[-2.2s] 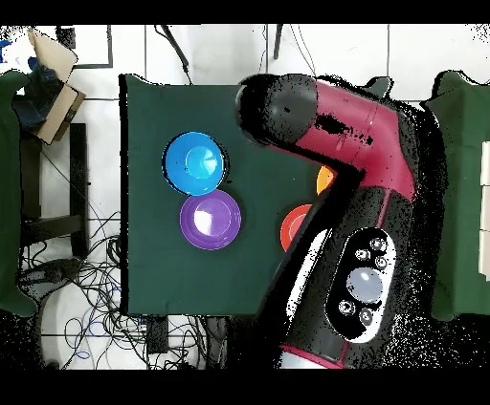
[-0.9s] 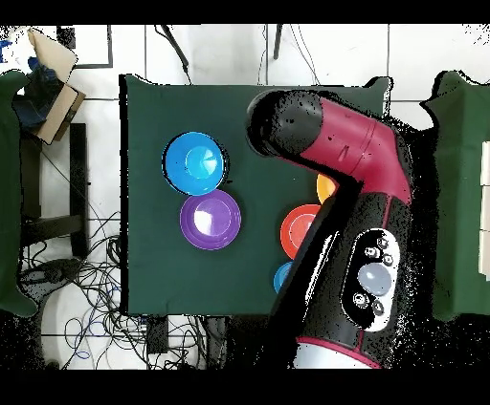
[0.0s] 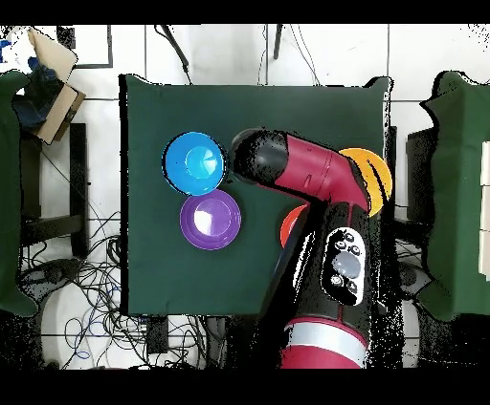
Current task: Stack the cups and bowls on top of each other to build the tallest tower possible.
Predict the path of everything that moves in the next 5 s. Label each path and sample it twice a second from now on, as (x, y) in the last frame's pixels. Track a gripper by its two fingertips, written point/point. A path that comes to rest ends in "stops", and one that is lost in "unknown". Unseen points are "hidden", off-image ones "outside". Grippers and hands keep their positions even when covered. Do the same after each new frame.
red bowl: (311, 234) (311, 234) (311, 234) (311, 234) (311, 234) (311, 234) (311, 234) (311, 234) (311, 234) (314, 237) (318, 247)
gripper: (269, 142)/(280, 155) (268, 160)/(279, 172) (266, 173)/(277, 184) (267, 183)/(278, 193) (264, 196)/(275, 206) (263, 202)/(273, 212) (266, 215)/(277, 224) (273, 224)/(284, 233) (279, 229)/(289, 238) (281, 235)/(291, 244) (295, 240)/(298, 242)

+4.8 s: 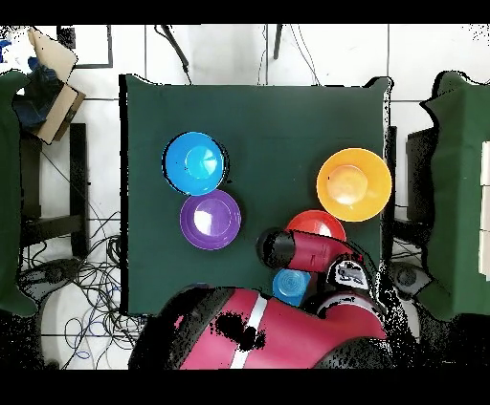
red bowl: (315, 239) (321, 254) (318, 252) (317, 246) (314, 221) (299, 184) (270, 154) (243, 140) (222, 142) (205, 149) (187, 145)
gripper: (283, 238)/(293, 247) (298, 240)/(300, 241) (301, 236)/(301, 236) (296, 232)/(296, 232) (296, 212)/(296, 212) (282, 164)/(282, 164) (253, 136)/(253, 136) (231, 116)/(231, 116) (211, 111)/(211, 111) (198, 118)/(198, 118) (182, 113)/(182, 113)

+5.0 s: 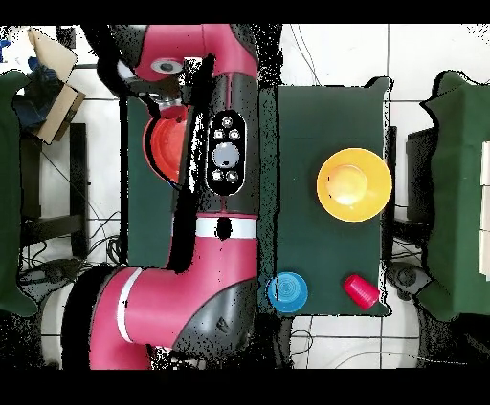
red bowl: (188, 145) (172, 148) hidden hidden hidden hidden hidden hidden (192, 146) (189, 149) (193, 151)
gripper: (182, 113)/(182, 113) (167, 116)/(167, 116) (174, 120)/(174, 120) (180, 119)/(180, 119) (183, 124)/(183, 124) (193, 121)/(193, 121) (204, 118)/(204, 118) (205, 119)/(205, 119) (197, 115)/(197, 115) (190, 117)/(190, 117) (197, 118)/(197, 118)

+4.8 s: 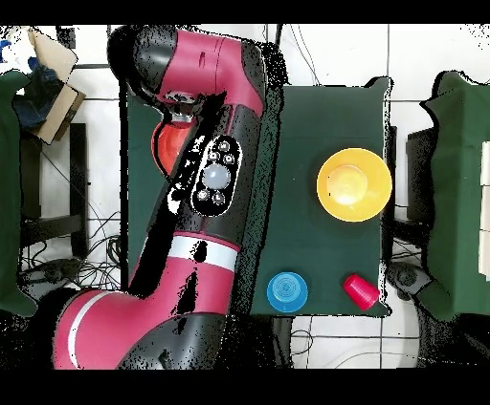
red bowl: (192, 150) (195, 155) (190, 163) (186, 166) (192, 170) (200, 175) (203, 169) (202, 163) (204, 165) stops
gripper: (195, 117)/(195, 117) (202, 123)/(202, 123) (194, 133)/(194, 133) (185, 132)/(185, 132) (196, 135)/(196, 135) (209, 144)/(209, 144) (209, 136)/(209, 136) (203, 130)/(203, 130) (209, 121)/(208, 135) (205, 118)/(205, 135) (203, 114)/(203, 131)

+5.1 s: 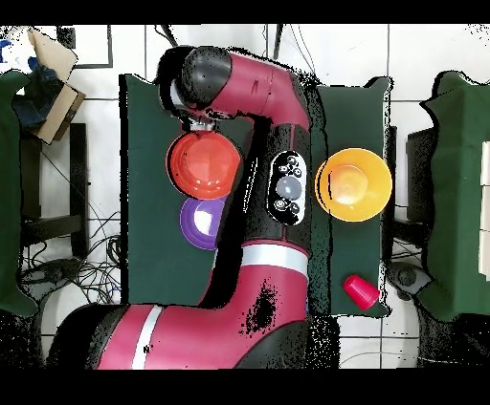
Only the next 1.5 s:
gripper: (203, 112)/(202, 130) (201, 107)/(201, 126) (207, 106)/(208, 128) (256, 104)/(262, 128)

